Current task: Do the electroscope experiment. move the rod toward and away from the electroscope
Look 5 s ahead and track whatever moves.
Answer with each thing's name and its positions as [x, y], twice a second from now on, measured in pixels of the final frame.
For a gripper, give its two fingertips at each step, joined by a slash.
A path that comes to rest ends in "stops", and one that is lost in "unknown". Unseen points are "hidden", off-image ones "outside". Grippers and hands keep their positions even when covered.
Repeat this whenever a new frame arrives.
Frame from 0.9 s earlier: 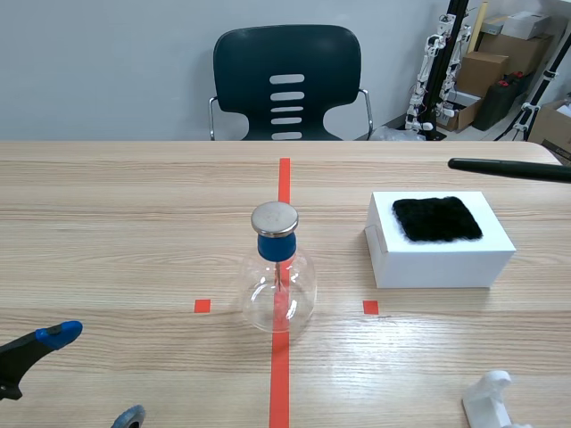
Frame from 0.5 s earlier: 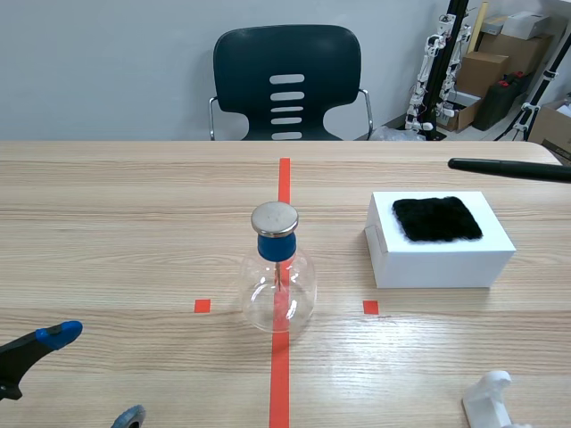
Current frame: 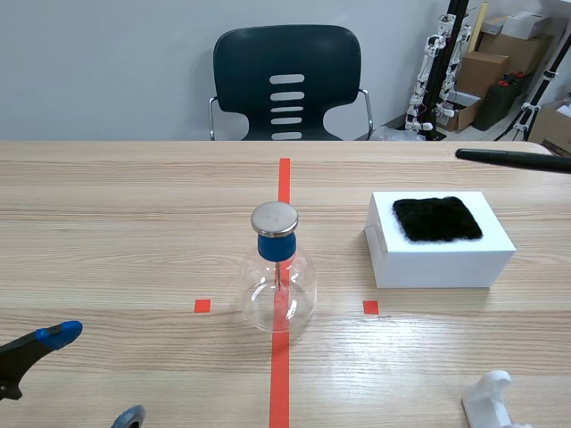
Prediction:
black rod: [516, 160] [482, 50] [445, 97] [427, 119] [436, 105] [446, 91] [517, 80] [539, 112] [537, 119] stops
robot's right gripper: outside outside [568, 48]/outside [508, 98]/[508, 85] [503, 109]/[503, 97] outside outside outside outside stops

